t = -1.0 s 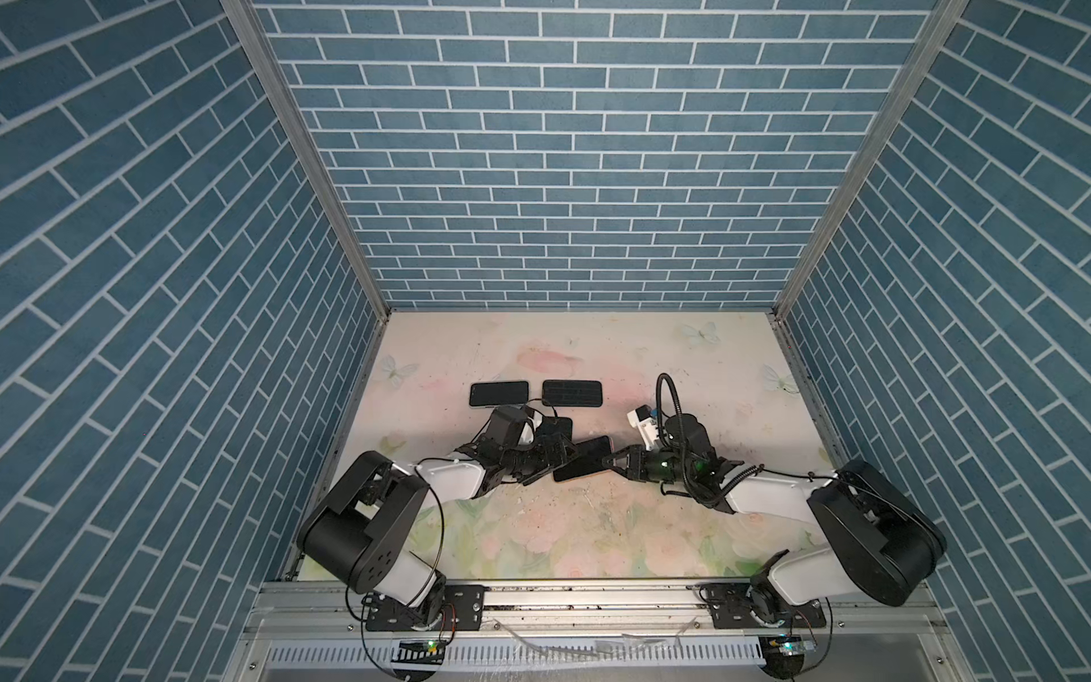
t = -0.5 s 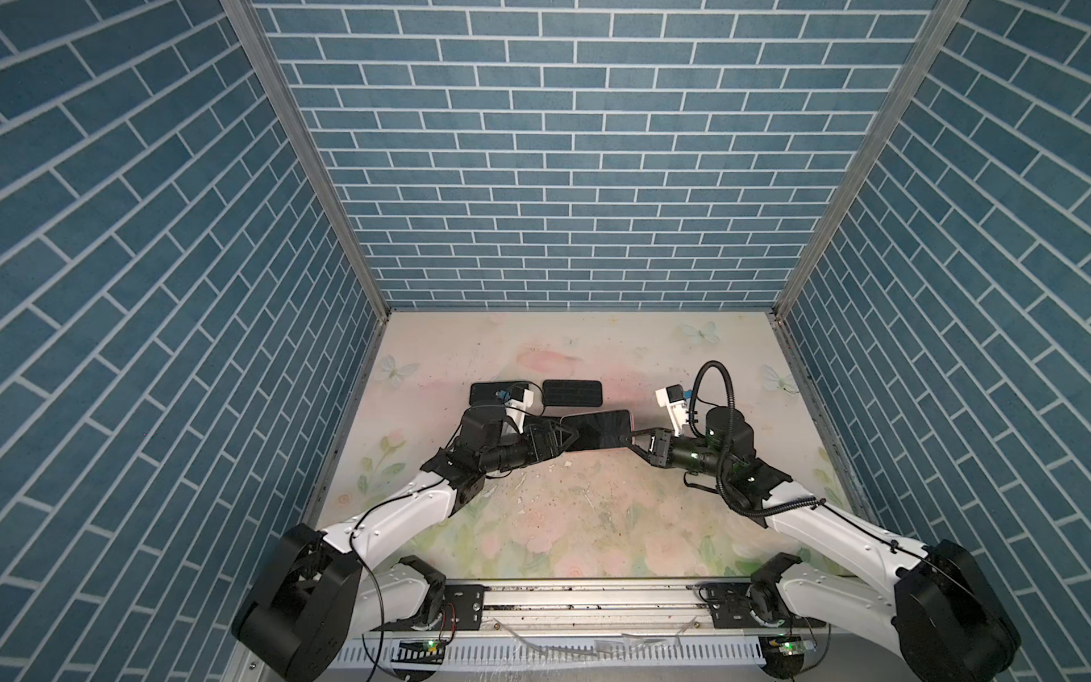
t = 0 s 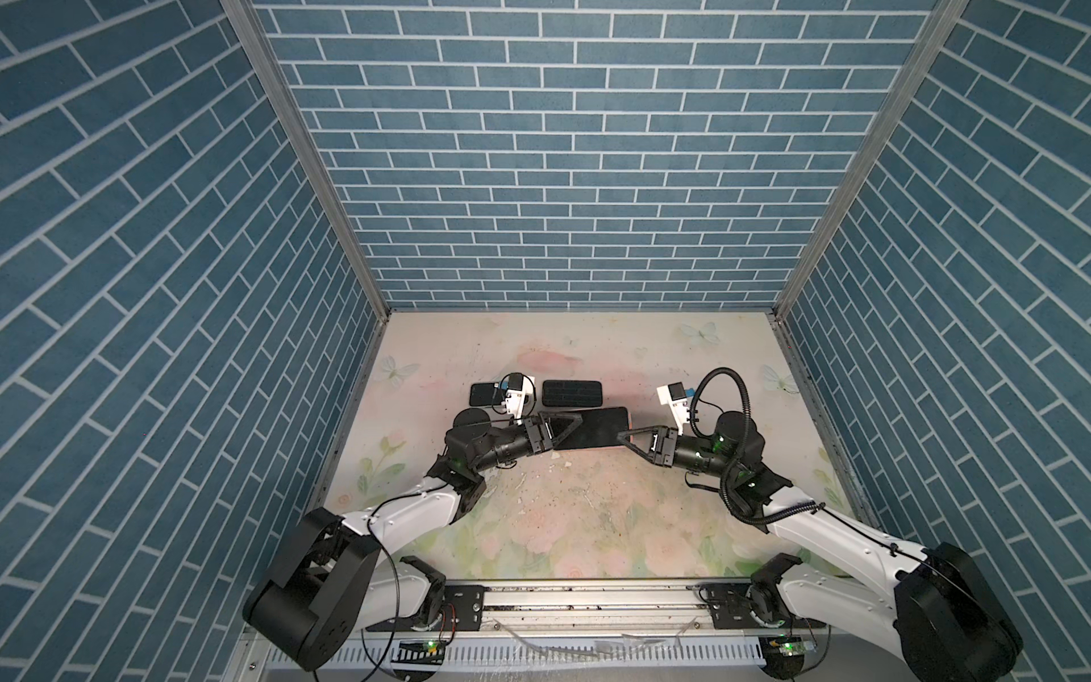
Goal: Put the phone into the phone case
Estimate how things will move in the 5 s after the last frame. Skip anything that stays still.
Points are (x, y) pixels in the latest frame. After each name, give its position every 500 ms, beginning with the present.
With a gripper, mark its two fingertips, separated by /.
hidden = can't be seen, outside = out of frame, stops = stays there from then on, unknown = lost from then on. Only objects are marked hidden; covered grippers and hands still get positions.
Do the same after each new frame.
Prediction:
black phone in case: (590, 428) (586, 418) (587, 416) (592, 423) (591, 423) (588, 431) (580, 444) (572, 457) (569, 467) stops
robot's left gripper: (572, 423)/(581, 418) (577, 415)/(578, 413) (580, 416)/(581, 415) (584, 419)/(585, 419) (583, 420)/(584, 419) (582, 425)/(583, 424) (557, 425)/(572, 423) (480, 432)/(519, 425) (479, 442)/(518, 434) (478, 444)/(518, 436) (447, 424)/(495, 414)
robot's right gripper: (618, 435)/(619, 435) (616, 423)/(616, 424) (619, 410)/(618, 412) (613, 399)/(613, 400) (613, 400)/(613, 400) (616, 418)/(616, 418) (616, 430)/(617, 430) (596, 454)/(597, 455) (587, 451)/(589, 451) (595, 460)/(603, 463) (622, 422)/(642, 419)

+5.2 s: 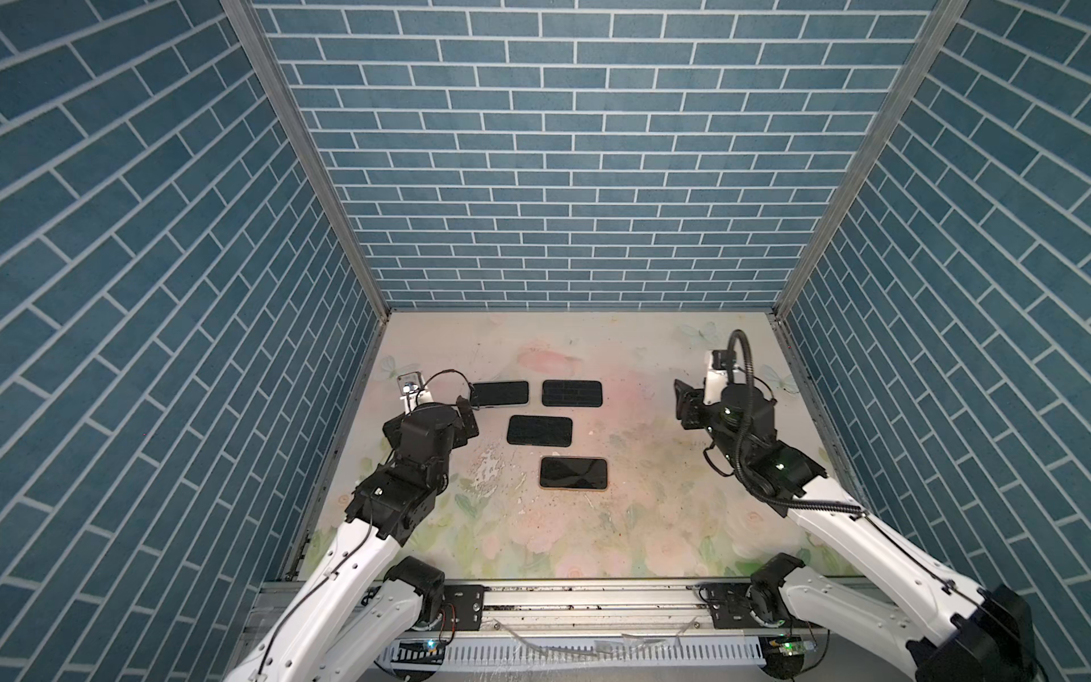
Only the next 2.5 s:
robot's left gripper: (411, 414)/(461, 400) (387, 434)/(432, 420) (419, 407)/(461, 403) stops
robot's right gripper: (676, 383)/(702, 382) (757, 411)/(785, 418) (747, 401)/(775, 404) (725, 401)/(764, 404) stops

